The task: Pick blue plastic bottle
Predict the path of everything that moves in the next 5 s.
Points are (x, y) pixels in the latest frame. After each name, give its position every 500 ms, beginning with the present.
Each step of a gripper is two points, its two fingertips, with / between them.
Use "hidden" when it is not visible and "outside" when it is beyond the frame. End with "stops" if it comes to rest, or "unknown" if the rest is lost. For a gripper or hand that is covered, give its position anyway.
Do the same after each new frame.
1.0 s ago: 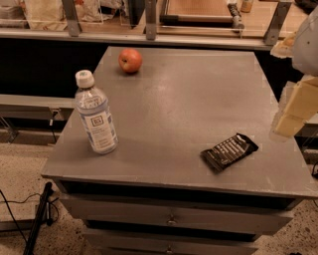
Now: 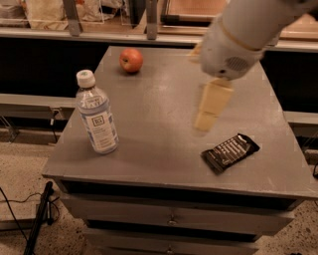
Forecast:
clear blue plastic water bottle: (96, 115) (96, 115) (96, 115) (96, 115) (96, 115) (96, 115) (96, 115) (96, 114) (95, 113) (91, 107) (89, 95)
robot gripper: (200, 132)/(190, 58) (173, 132)/(163, 61) (146, 131)/(136, 65) (135, 132)/(130, 65) (121, 130)/(119, 63) (117, 131)/(113, 65) (111, 132)/(109, 71) (102, 131)/(98, 77) (90, 120)/(90, 86) (85, 116)/(87, 84) (84, 107)/(86, 72)

